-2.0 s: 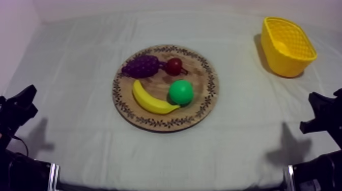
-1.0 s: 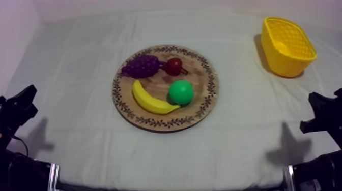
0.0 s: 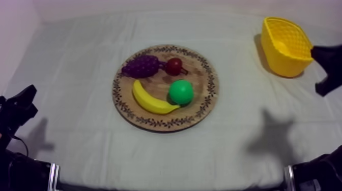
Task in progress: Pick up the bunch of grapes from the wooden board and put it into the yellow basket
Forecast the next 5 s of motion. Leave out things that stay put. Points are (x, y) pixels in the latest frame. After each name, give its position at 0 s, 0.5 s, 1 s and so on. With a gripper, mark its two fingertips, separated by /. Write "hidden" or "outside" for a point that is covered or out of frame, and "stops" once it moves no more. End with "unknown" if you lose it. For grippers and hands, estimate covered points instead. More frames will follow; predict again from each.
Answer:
purple bunch of grapes: (142, 67) (142, 67) (142, 67) (142, 67) (142, 67) (142, 67) (142, 67) (142, 67) (142, 67) (142, 63) (144, 46)
robot's right gripper: (317, 55)/(317, 55) (291, 4)/(291, 4) outside outside (155, 8)/(155, 7) (147, 29)/(151, 21) (146, 42)/(155, 16) (145, 60)/(151, 33) (145, 74)/(149, 49) (147, 74)/(150, 55) (153, 42)/(160, 23)

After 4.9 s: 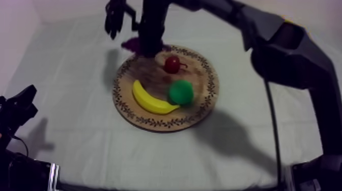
purple bunch of grapes: (144, 46) hidden hidden (291, 2) (292, 26) (291, 43) (283, 47) (279, 49) stops
robot's right gripper: (150, 54)/(155, 35) outside outside outside (284, 28)/(303, 28) (287, 37)/(308, 35) (295, 25)/(319, 24) (311, 24)/(335, 23) (316, 51)/(337, 50) (313, 87)/(330, 83) (319, 98)/(321, 97)

